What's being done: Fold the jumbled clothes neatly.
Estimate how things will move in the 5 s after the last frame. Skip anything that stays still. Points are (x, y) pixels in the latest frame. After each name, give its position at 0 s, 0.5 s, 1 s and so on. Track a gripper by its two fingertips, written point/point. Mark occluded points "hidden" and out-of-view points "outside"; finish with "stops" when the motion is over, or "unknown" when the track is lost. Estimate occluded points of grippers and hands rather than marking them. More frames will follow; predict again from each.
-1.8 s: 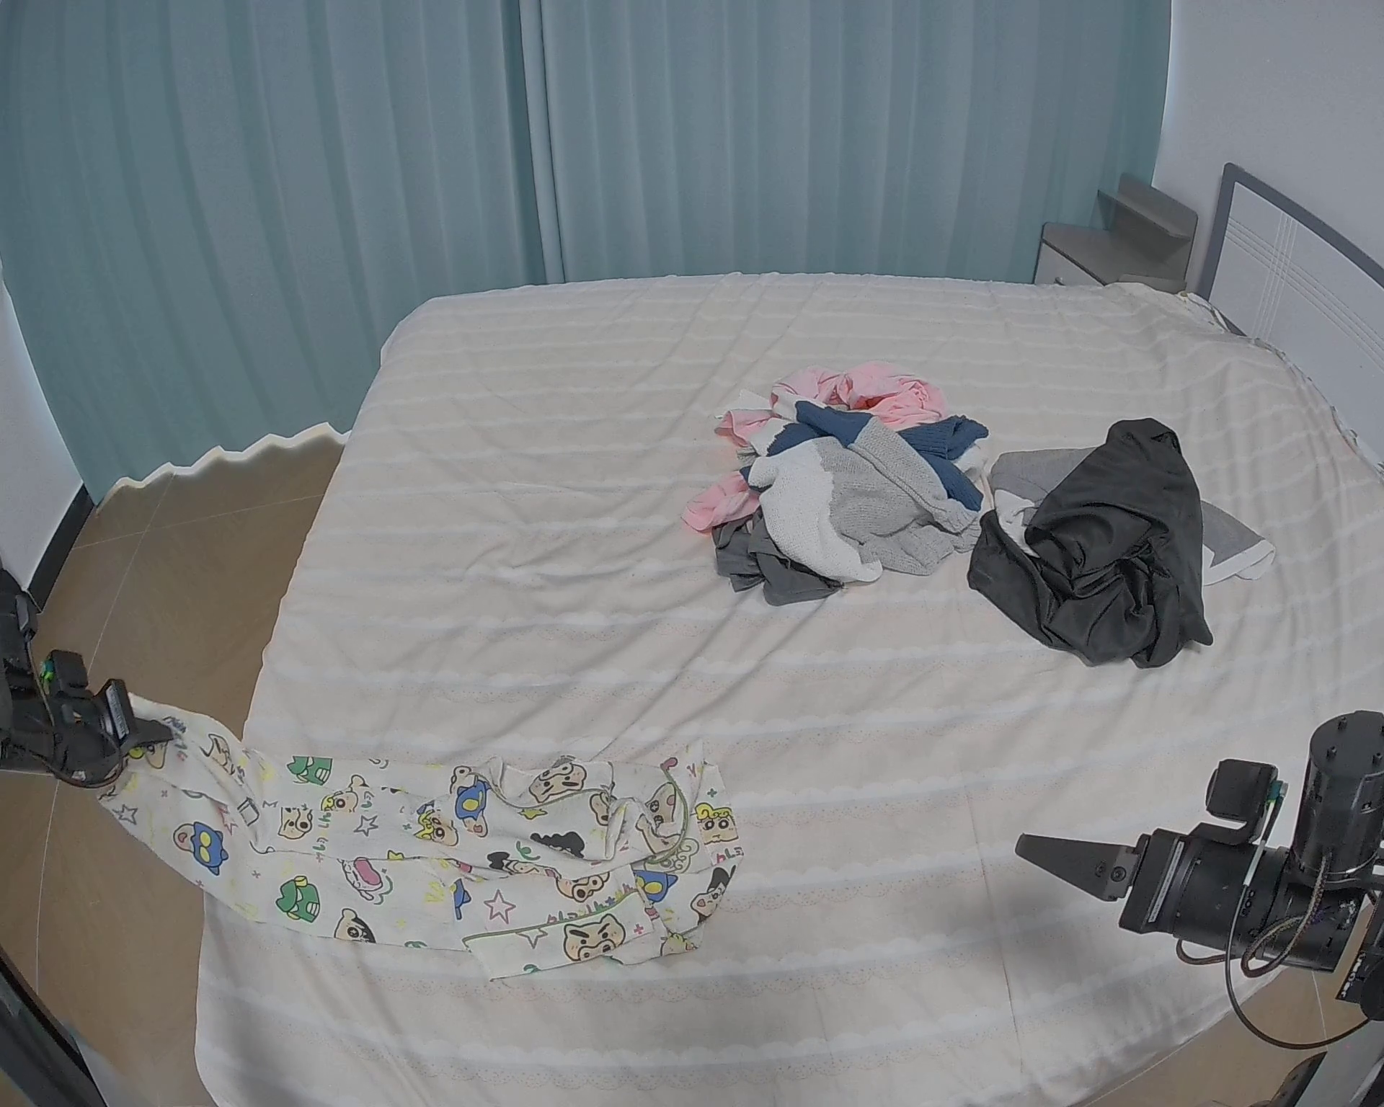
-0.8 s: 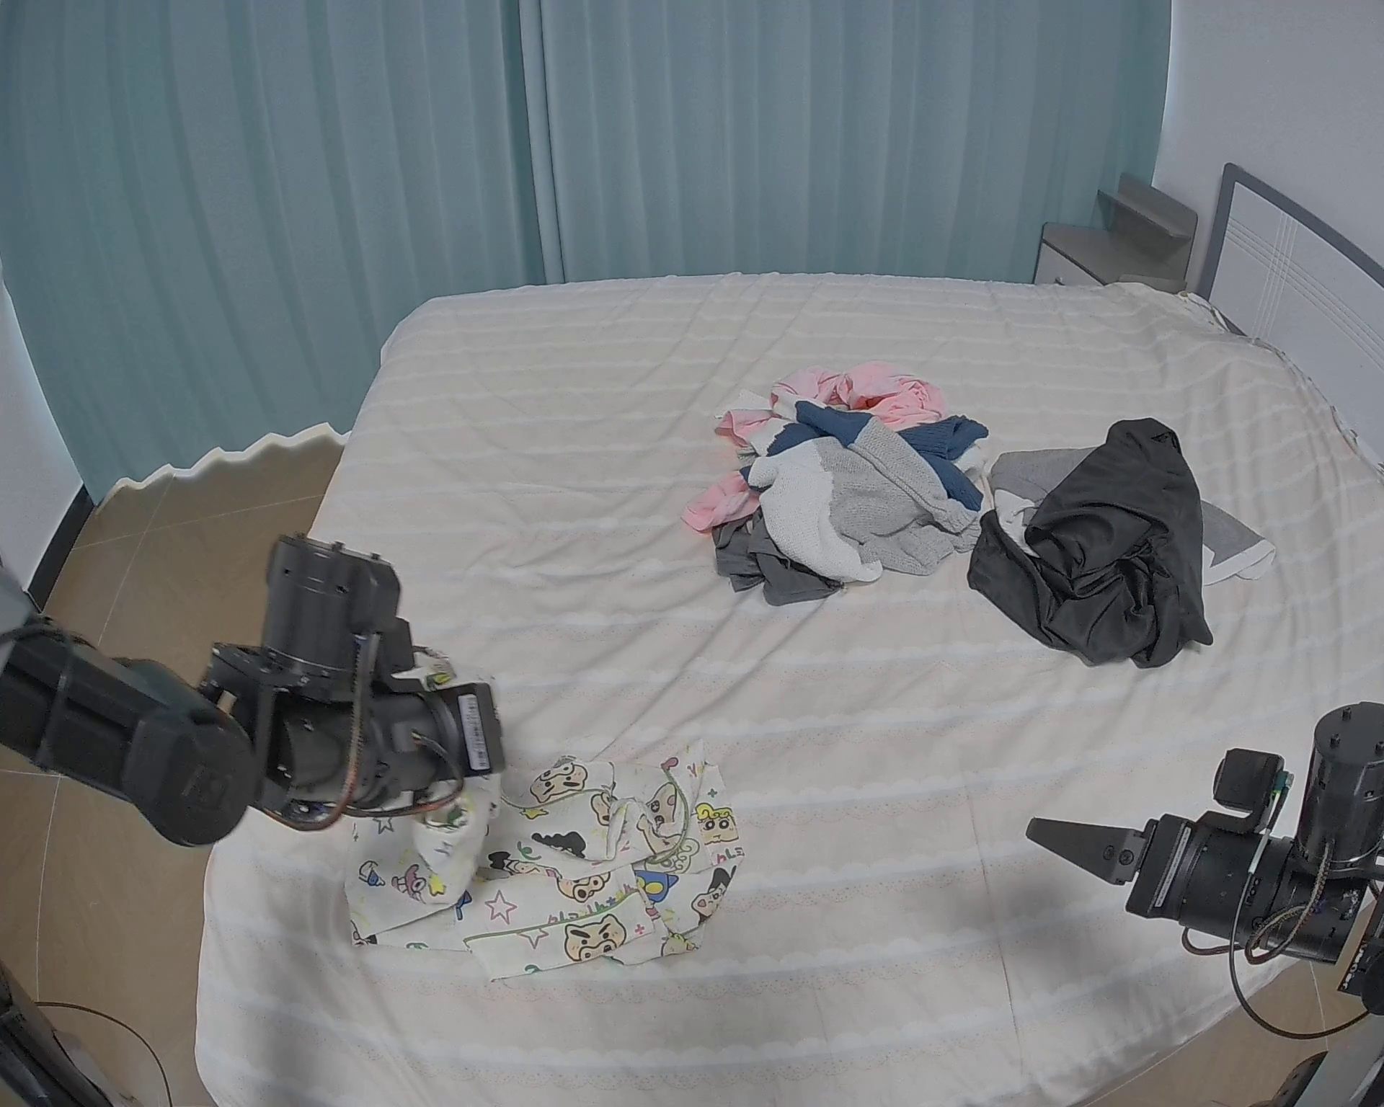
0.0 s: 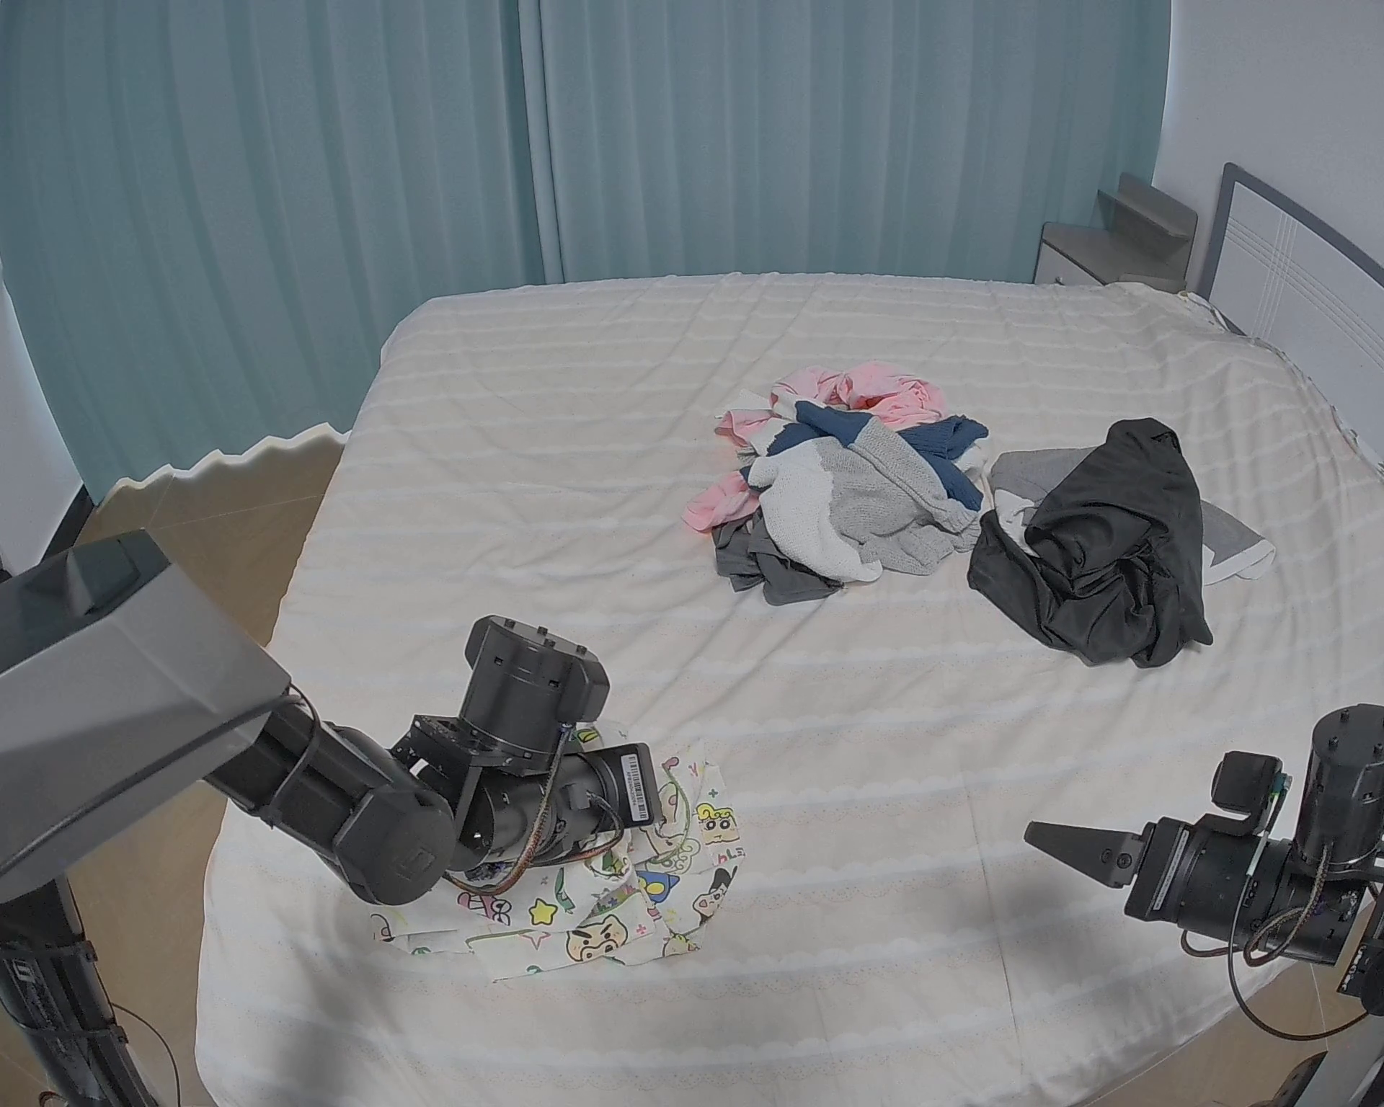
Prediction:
white cartoon-print garment: (558, 852) (558, 850) (558, 850) (558, 850) (558, 850) (558, 850) (558, 850) (558, 850) (560, 852) (572, 835) (584, 818)
robot's left gripper: (623, 777)/(630, 776) (569, 745)/(679, 718) (470, 737)/(563, 683) (351, 839)/(416, 786) (342, 837)/(402, 788) (354, 831)/(410, 785) (375, 835)/(431, 791) (393, 850)/(452, 808) (416, 847)/(449, 825) (427, 829)/(431, 826) (429, 808)/(434, 805)
robot's right gripper: (1035, 817)/(1099, 834) (1035, 817)/(1099, 833) (1031, 822)/(1094, 837) (937, 788)/(1004, 812) (767, 751)/(850, 780) (669, 814)/(756, 832) (646, 829)/(732, 844) (616, 825)/(703, 839) (638, 823)/(666, 827) (647, 800)/(654, 801) (664, 756)/(671, 758)

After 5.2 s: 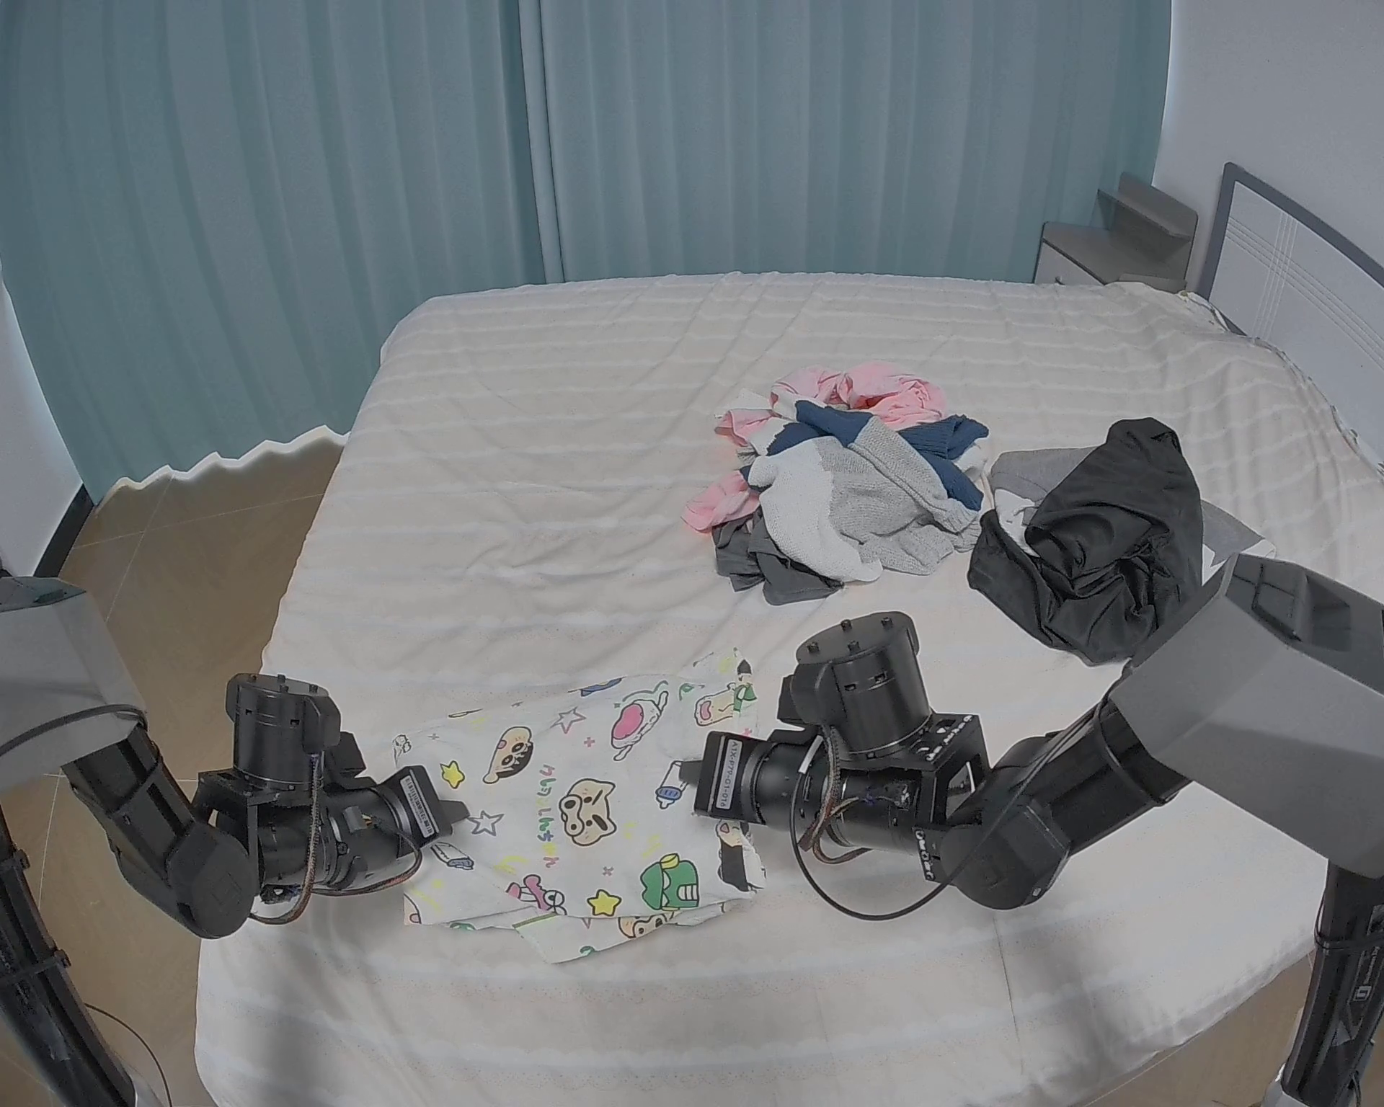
white cartoon-print garment: (588, 811) (598, 813) (608, 815) (627, 817) (648, 822) (654, 828) (661, 841) (667, 872) (670, 884) (673, 897) (675, 902)
robot's left gripper: (449, 810)/(454, 806) (465, 807)/(471, 804) (475, 807)/(480, 803) (491, 818)/(496, 815) (513, 823)/(519, 820) (525, 833)/(530, 830) (526, 846)/(532, 843) (536, 875)/(542, 872) (550, 903)/(556, 900) (498, 924)/(586, 886) (452, 869)/(536, 820)
robot's right gripper: (683, 756)/(690, 758) (698, 756)/(705, 757) (704, 757)/(711, 759) (729, 754)/(736, 756) (747, 755)/(754, 757) (752, 759)/(759, 760) (763, 779)/(770, 780) (769, 823)/(776, 824) (772, 867)/(779, 868) (731, 859)/(827, 874) (787, 813)/(884, 835)

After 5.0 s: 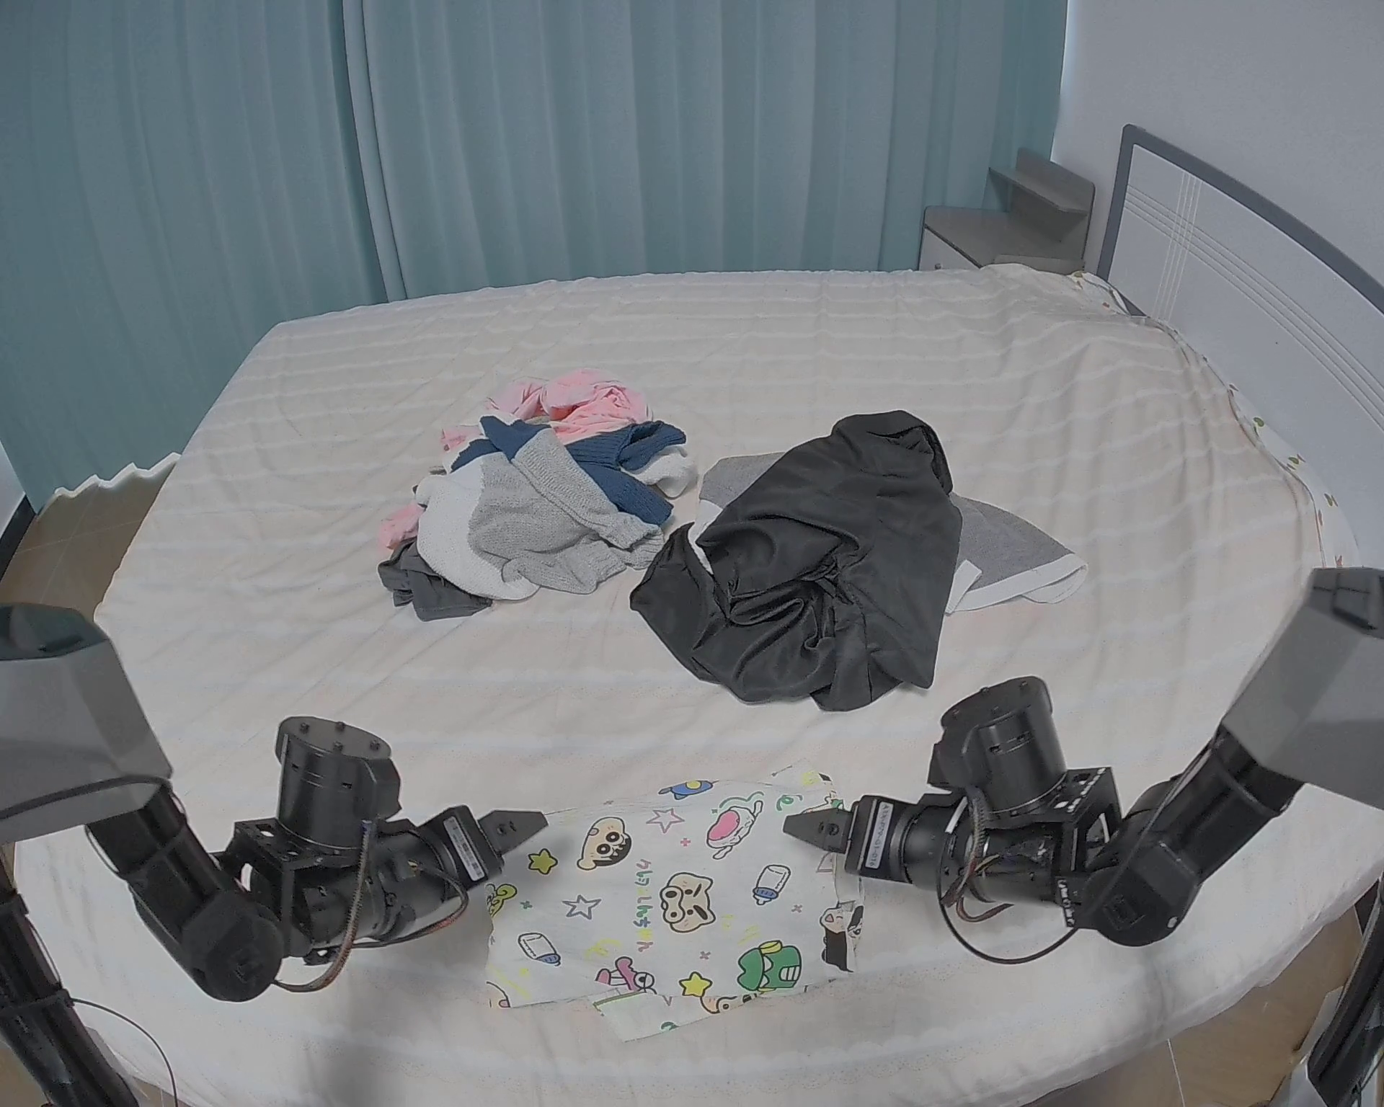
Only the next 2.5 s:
robot's left gripper: (452, 869)/(536, 820) (319, 790)/(400, 734) (158, 883)/(220, 855) (8, 892)/(60, 882) (25, 926)/(97, 929) (4, 928)/(88, 933)
robot's right gripper: (787, 813)/(884, 835) (943, 759)/(1036, 780) (1182, 841)/(1245, 846) (1331, 867)/(1379, 864) (1319, 899)/(1375, 877) (1300, 919)/(1368, 880)

